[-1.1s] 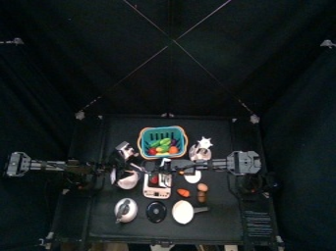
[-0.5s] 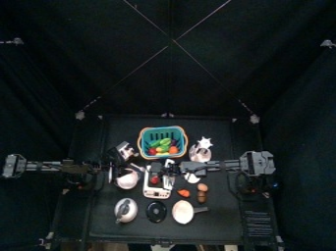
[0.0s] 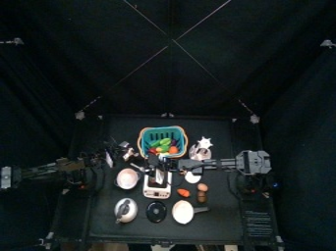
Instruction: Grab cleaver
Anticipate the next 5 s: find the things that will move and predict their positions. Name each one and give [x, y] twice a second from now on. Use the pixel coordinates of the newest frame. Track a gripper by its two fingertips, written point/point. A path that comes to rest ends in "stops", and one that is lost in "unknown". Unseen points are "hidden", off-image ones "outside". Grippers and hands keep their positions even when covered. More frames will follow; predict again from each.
robot's left gripper: [127, 151]/[130, 158] [122, 145]/[125, 148] [121, 148]/[124, 150] stops
robot's right gripper: [147, 175]/[148, 167] [128, 171]/[130, 163] [121, 166]/[123, 158] [121, 159]/[124, 151] [119, 155]/[123, 148] [118, 158]/[122, 149] [118, 159]/[123, 150] [118, 159]/[123, 149] stops

